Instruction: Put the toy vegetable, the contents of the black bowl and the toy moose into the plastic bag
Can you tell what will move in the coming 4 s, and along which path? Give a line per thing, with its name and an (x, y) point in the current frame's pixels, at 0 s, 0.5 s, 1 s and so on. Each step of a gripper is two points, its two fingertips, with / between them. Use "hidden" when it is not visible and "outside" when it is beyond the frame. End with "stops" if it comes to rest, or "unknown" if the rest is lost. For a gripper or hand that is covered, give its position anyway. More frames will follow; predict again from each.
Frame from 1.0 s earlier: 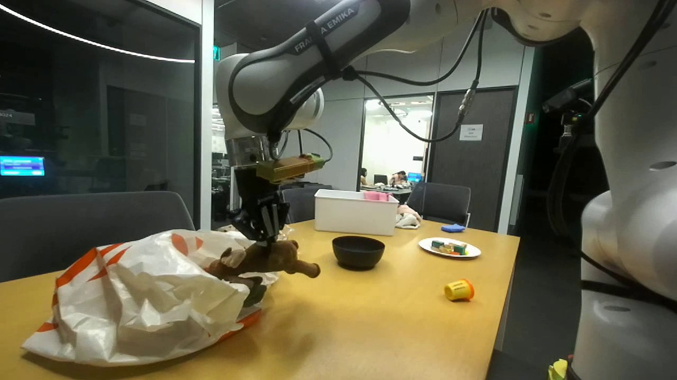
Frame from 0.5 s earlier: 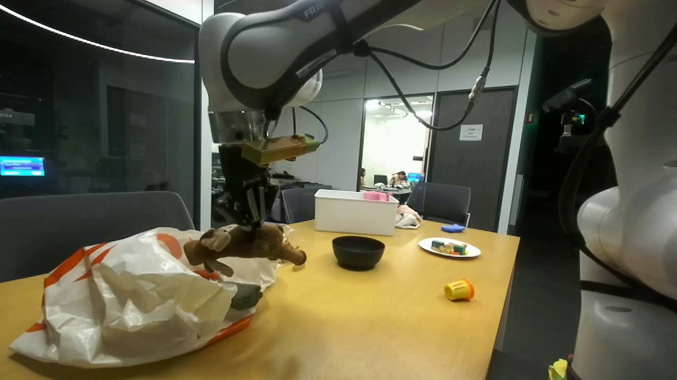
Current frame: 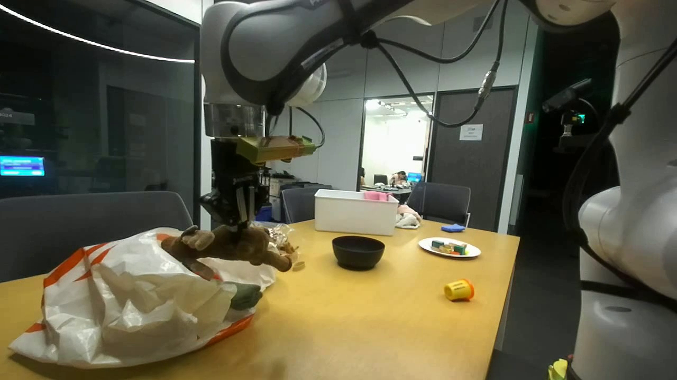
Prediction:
brown toy moose: (226, 248) (216, 261) (217, 260) (233, 246) (235, 252) (220, 262) (204, 267) stops
white and orange plastic bag: (145, 298) (145, 299) (145, 297) (145, 293) (146, 295) (136, 298) (123, 301) stops
green toy vegetable: (235, 297) (235, 299) (236, 300) (238, 298) (238, 298) (231, 299) (221, 299) stops
gripper: (241, 240)/(237, 241) (214, 255)/(210, 257) (208, 262)/(205, 263) (247, 240)/(245, 240) (251, 247)/(248, 247) (234, 262)/(231, 263) (221, 265)/(208, 268) (245, 255)/(212, 262) (288, 235)/(251, 242)

